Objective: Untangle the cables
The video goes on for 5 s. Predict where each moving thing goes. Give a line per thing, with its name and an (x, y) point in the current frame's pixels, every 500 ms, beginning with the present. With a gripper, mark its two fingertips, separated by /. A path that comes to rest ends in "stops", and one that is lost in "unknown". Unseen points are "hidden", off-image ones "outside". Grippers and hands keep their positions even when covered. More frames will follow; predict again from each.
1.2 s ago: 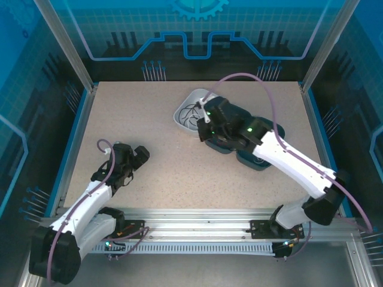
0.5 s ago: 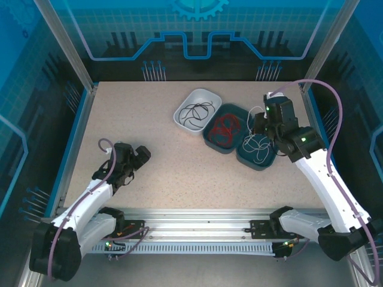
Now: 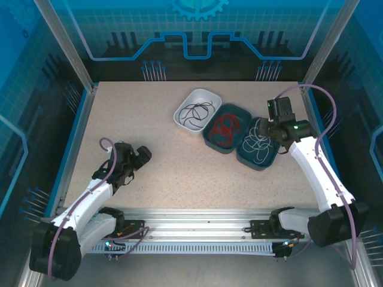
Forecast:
robot's left gripper: (130, 165)/(146, 153) (131, 165)/(146, 153) (131, 165)/(148, 153) (134, 164)/(151, 153) (136, 164)/(152, 154) (136, 165)/(153, 154) (131, 153)/(148, 144) (111, 144)/(133, 138) (112, 140)/(133, 137) (120, 139)/(140, 137) (127, 133)/(146, 133)
robot's right gripper: (267, 128)/(268, 128) (262, 131)/(263, 132) (257, 135)/(258, 135) (255, 136)/(255, 136) (262, 138)/(263, 138) (260, 136)/(267, 137) (258, 130)/(280, 134) (255, 136)/(278, 136) (254, 134)/(276, 132) (253, 133)/(275, 129) (252, 136)/(274, 132)

